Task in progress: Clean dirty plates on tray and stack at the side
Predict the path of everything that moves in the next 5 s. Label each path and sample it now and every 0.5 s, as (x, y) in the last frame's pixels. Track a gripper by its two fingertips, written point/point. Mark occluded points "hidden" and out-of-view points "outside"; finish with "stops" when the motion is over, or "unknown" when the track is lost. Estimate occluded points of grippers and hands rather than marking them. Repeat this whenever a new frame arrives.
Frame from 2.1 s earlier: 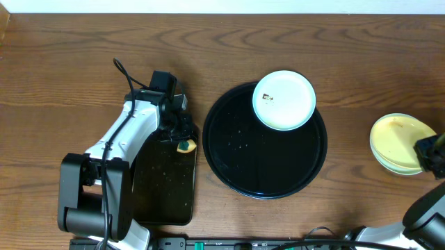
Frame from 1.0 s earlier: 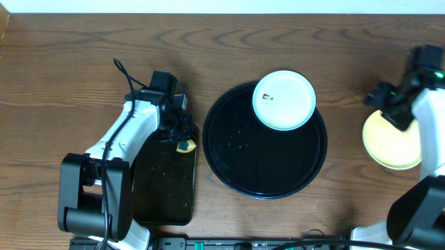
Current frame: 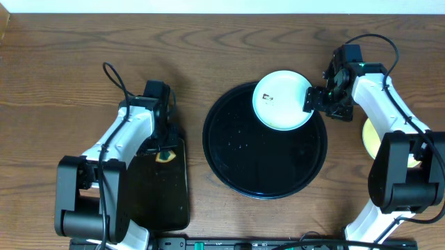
yellow and green sponge: (165, 153) (164, 155) (167, 133) (163, 130) (163, 138) (166, 150) stops
black rectangular tray: (155, 185) (154, 187) (159, 161) (159, 156) stops
robot's left gripper: (162, 150)/(164, 149) (161, 151)/(163, 151) (163, 126)/(165, 126) (160, 118)/(162, 118) (155, 133)/(156, 133) (162, 146)/(164, 145) stops
robot's right gripper: (304, 109)/(331, 116) (304, 109)/(331, 116) (304, 111)/(332, 118) (304, 113)/(332, 119) (304, 112)/(332, 118) (304, 110)/(332, 116) (299, 102)/(323, 106) (297, 103)/(322, 112) (303, 101)/(319, 110) (302, 99)/(321, 109) (293, 99)/(312, 110)

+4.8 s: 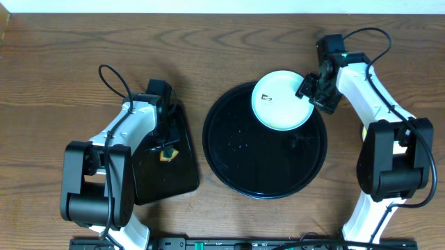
light blue plate: (283, 100) (283, 100) (283, 100) (282, 100) (275, 100) (267, 106) (258, 111) (255, 113) stops
yellow and green sponge: (168, 151) (168, 151) (168, 151) (168, 151) (173, 149) (198, 139) (222, 128) (244, 123) (256, 117) stops
robot's left gripper: (164, 148)/(165, 147) (164, 148)/(165, 148) (164, 148)/(165, 148) (164, 148)/(165, 148) (164, 148)/(165, 148) (162, 150)/(163, 149) (207, 126)/(208, 126) (248, 122)/(250, 122) (258, 118)/(260, 117) (255, 111)/(257, 111) (257, 115)/(258, 114)
robot's right gripper: (301, 97)/(319, 108) (289, 102)/(309, 113) (305, 106)/(323, 118) (297, 110)/(312, 119) (302, 116)/(302, 116) (295, 117)/(295, 117) (286, 119)/(286, 119) (283, 120)/(283, 120) stops

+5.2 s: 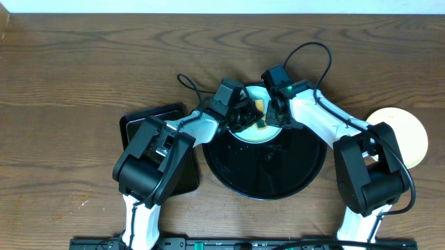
light blue plate: (255, 115) (254, 115) (254, 115) (252, 115) (250, 117) (251, 117) (251, 118) (251, 118) (251, 119) (256, 120) (262, 122)
yellow and green sponge: (259, 115) (246, 113) (236, 112) (232, 113) (224, 114) (233, 110) (246, 115) (237, 117) (229, 117) (212, 119) (191, 122)
robot's left gripper: (260, 117)/(261, 116) (244, 123)/(245, 122) (234, 112)/(235, 112) (227, 109)/(228, 109) (209, 102)/(210, 102) (238, 103)/(240, 103) (250, 117)/(251, 116) (227, 118)/(228, 118) (224, 117)/(225, 116) (201, 100)/(202, 100) (187, 117)/(189, 117)
robot's right gripper: (284, 122)/(284, 122) (283, 122)/(283, 122) (284, 122)/(284, 122) (283, 123)/(283, 123) (281, 125)/(281, 125) (281, 125)/(281, 125) (281, 125)/(281, 125) (282, 125)/(282, 125) (282, 125)/(282, 125) (282, 126)/(282, 126) (295, 124)/(295, 124)

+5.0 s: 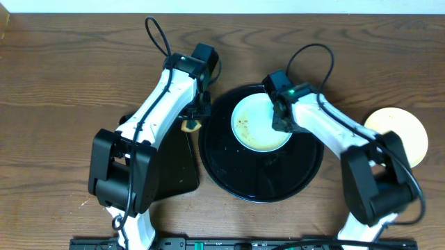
light blue plate: (262, 122) (262, 123) (261, 123) (261, 123) (260, 122) (262, 115) (274, 97) (281, 106) stops
yellow and green sponge: (191, 122) (174, 125) (155, 127) (154, 128) stops
robot's left gripper: (187, 117)/(189, 117) (166, 123)/(168, 123) (151, 123)/(153, 123) stops
robot's right gripper: (295, 124)/(295, 124) (272, 118)/(305, 127) (280, 130)/(304, 149) (276, 124)/(291, 139) (283, 137)/(283, 137) (286, 137)/(286, 137) (304, 94)/(304, 94) (298, 110)/(322, 112) (295, 120)/(313, 133) (293, 124)/(307, 142) (300, 118)/(312, 132)

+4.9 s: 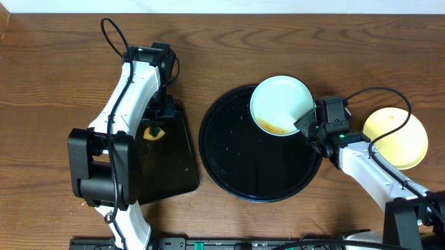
light blue plate: (282, 106) (281, 106) (280, 103) (284, 106) (291, 102) (301, 112) (318, 107) (323, 108) (342, 117) (378, 130) (393, 132)
yellow and green sponge: (154, 131) (154, 131) (154, 131) (154, 131) (164, 142) (172, 150) (175, 148) stops
robot's left gripper: (150, 126)/(151, 126) (150, 127)/(151, 127) (149, 127)/(151, 127) (150, 127)/(151, 127) (162, 142)/(163, 142) (170, 150)/(171, 149) (173, 147)/(175, 147) stops
robot's right gripper: (301, 118)/(312, 132) (299, 118)/(310, 130) (302, 122)/(302, 122) (317, 105)/(317, 105) (326, 97)/(326, 97) (322, 101)/(322, 101) (338, 92)/(338, 92) (338, 98)/(338, 98) (389, 112)/(389, 112) (424, 148)/(424, 148) (424, 157)/(424, 157)

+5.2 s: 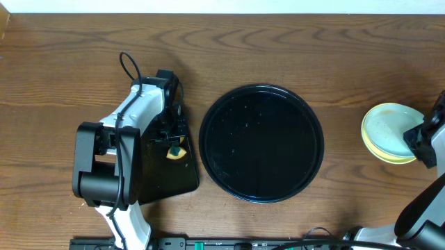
yellow and green sponge: (176, 148) (176, 148) (170, 147) (163, 145) stops
robot's left gripper: (174, 146)/(176, 146) (174, 146)/(176, 146) (163, 145)/(168, 145) (146, 135)/(172, 131) (112, 128)/(147, 122) (91, 154)/(133, 149) (91, 154)/(134, 148) (91, 155)/(134, 149) (44, 102)/(102, 100) (26, 126)/(99, 129) (99, 125)/(147, 132)
robot's right gripper: (424, 154)/(424, 154) (401, 128)/(421, 155) (381, 112)/(405, 136) (376, 87)/(408, 111) (363, 76)/(402, 91) (359, 89)/(397, 104) stops

